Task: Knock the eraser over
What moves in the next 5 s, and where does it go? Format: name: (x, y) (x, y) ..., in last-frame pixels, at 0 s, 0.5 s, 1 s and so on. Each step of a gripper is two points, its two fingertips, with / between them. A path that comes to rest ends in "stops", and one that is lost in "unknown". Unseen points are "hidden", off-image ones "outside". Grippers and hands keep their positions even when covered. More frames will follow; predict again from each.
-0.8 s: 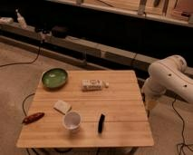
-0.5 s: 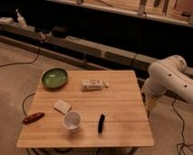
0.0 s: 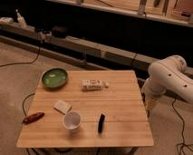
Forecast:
robot's right gripper: (148, 111)/(144, 93) (148, 111)/(144, 93) (148, 111)/(144, 93) (148, 111)/(144, 93) (137, 110)/(135, 102) (114, 124)/(114, 122) (113, 129)/(112, 128) (113, 134)/(113, 132) (115, 141)/(114, 139) (111, 143)/(110, 142) (106, 136)/(106, 135)

